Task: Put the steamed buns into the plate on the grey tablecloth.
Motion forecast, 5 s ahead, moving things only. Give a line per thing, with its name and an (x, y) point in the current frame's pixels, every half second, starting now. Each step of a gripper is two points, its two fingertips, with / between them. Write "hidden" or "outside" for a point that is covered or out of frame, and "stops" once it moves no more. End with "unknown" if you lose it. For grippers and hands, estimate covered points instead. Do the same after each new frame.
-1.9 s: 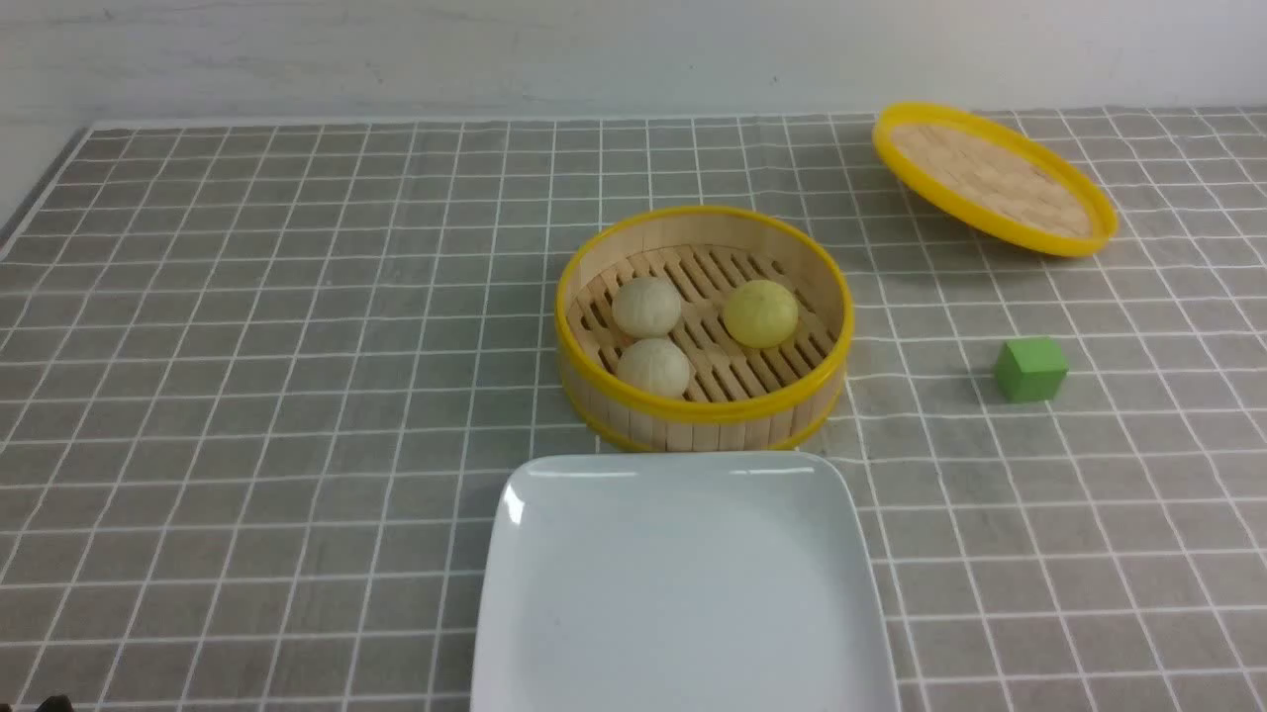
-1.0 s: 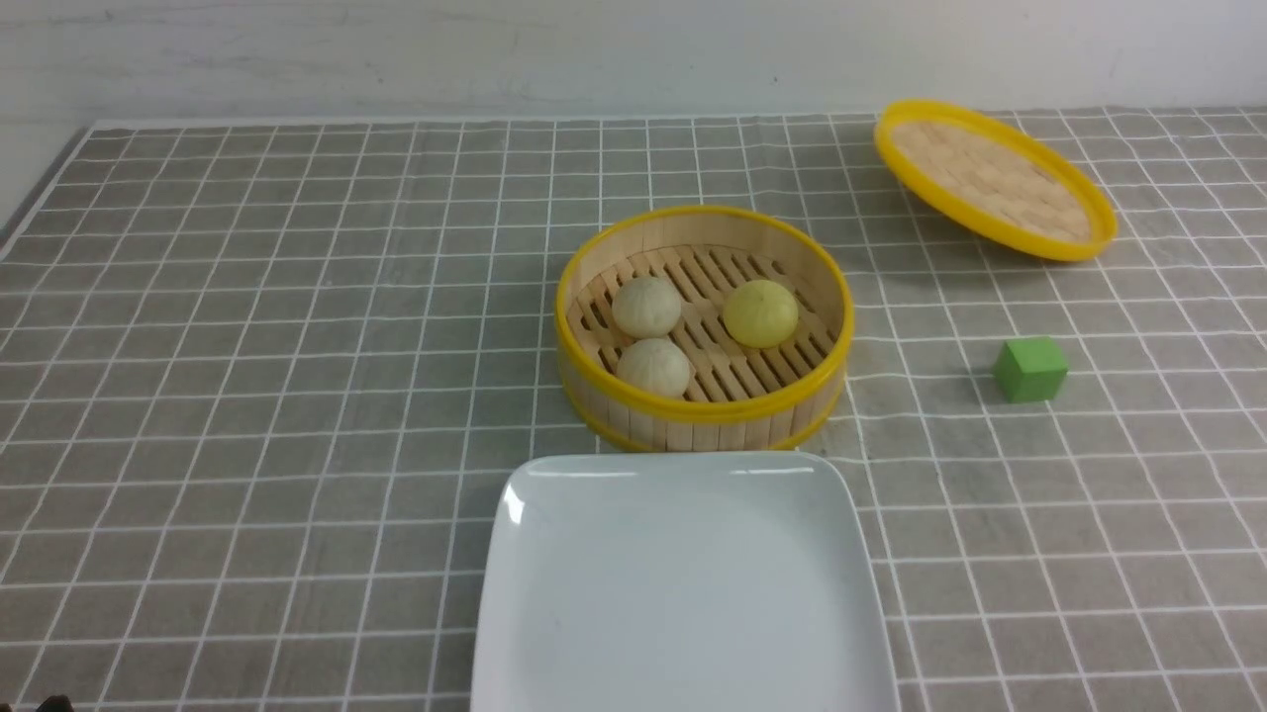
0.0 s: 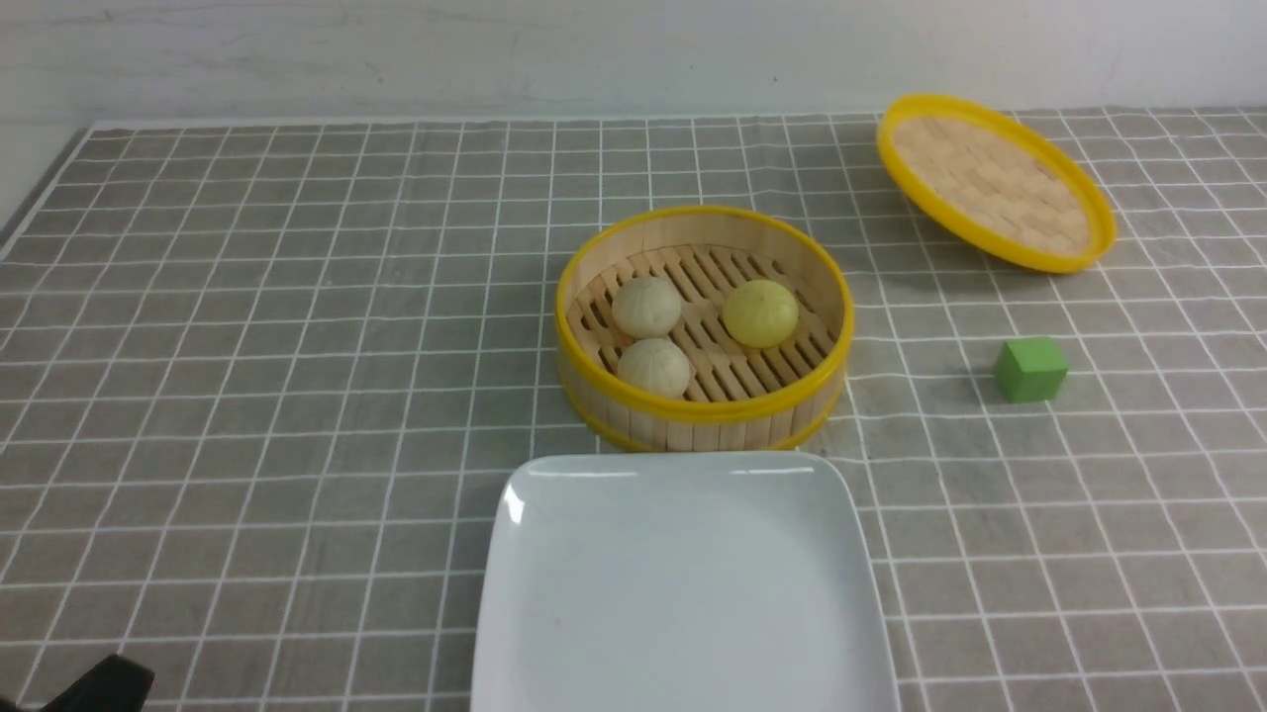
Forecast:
yellow steamed bun: (760, 312) (760, 312) (760, 312) (760, 312) (763, 332) (778, 428) (794, 525) (795, 564) stops
white steamed bun: (653, 370) (653, 370) (653, 370) (653, 370) (653, 370) (653, 370) (653, 370) (653, 370) (653, 370) (653, 370) (649, 311)
robot's left gripper: (102, 710)/(125, 681) (88, 631)/(83, 606) outside (180, 693)/(190, 688) (177, 691)/(193, 683) (174, 692)/(194, 683) (164, 691)/(190, 679) (215, 476)/(281, 445) (565, 340)/(635, 323) (626, 341)/(687, 343) (654, 324)/(658, 324)
robot's right gripper: outside outside outside (851, 333)/(894, 327) (748, 317)/(779, 303) (814, 250)/(818, 249) (749, 560)/(795, 536) (1020, 417)/(1022, 416) (1257, 542)/(1257, 542) (1245, 536)/(1247, 535) (1242, 538)/(1245, 537)

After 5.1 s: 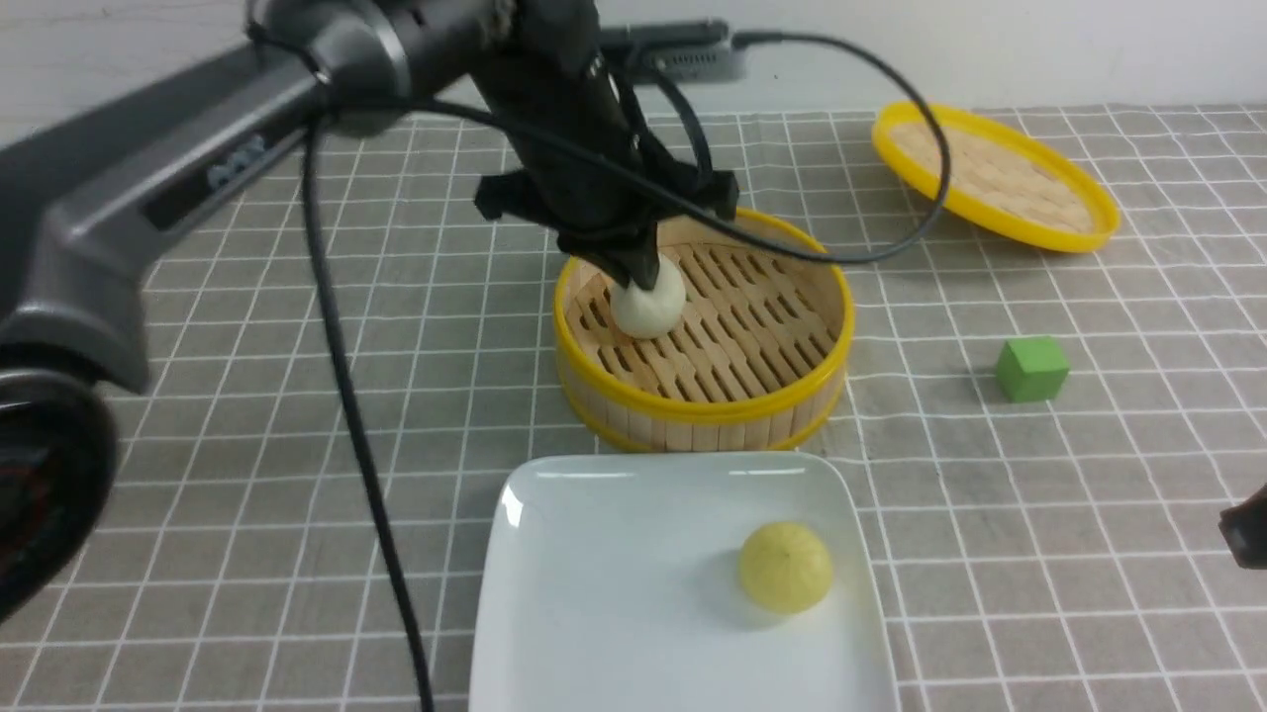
white steamed bun: (647, 297) (631, 513) (626, 591) stops
white steamed bun: hidden hidden (647, 307) (647, 307) (646, 308) (643, 349) (641, 439) (703, 661) (699, 704) stops
robot's left gripper: (642, 271)/(646, 271) (600, 517)/(605, 519) (606, 527)/(671, 533) (648, 241)/(724, 242) (630, 292)/(689, 301) (651, 200)/(655, 200) (633, 438)/(637, 439) (694, 646)/(699, 648) (698, 621)/(754, 641) (725, 526)/(733, 529) (717, 521)/(718, 521)
robot's right gripper: (1236, 539)/(1240, 538) (1223, 545)/(1227, 543) (1218, 546)/(1226, 543) (1205, 547)/(1217, 543) (1198, 549)/(1213, 544) (1194, 549)/(1211, 543) (1192, 550)/(1211, 543) (1184, 546)/(1205, 539) outside outside outside

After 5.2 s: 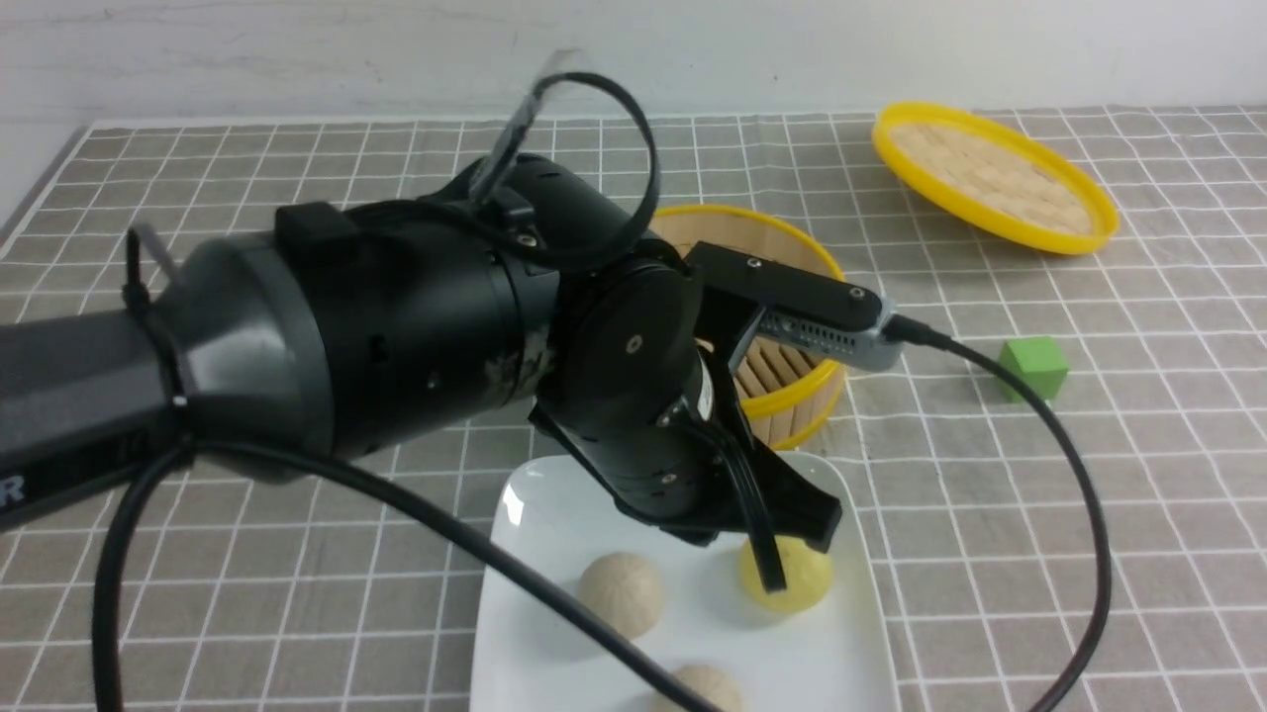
robot's left gripper: (715, 519)/(715, 519) (701, 528)/(704, 529) (478, 362)/(483, 364) (427, 475)/(431, 476) (389, 483)/(396, 484) (312, 472)/(322, 474) (61, 636)/(74, 637) outside outside outside outside

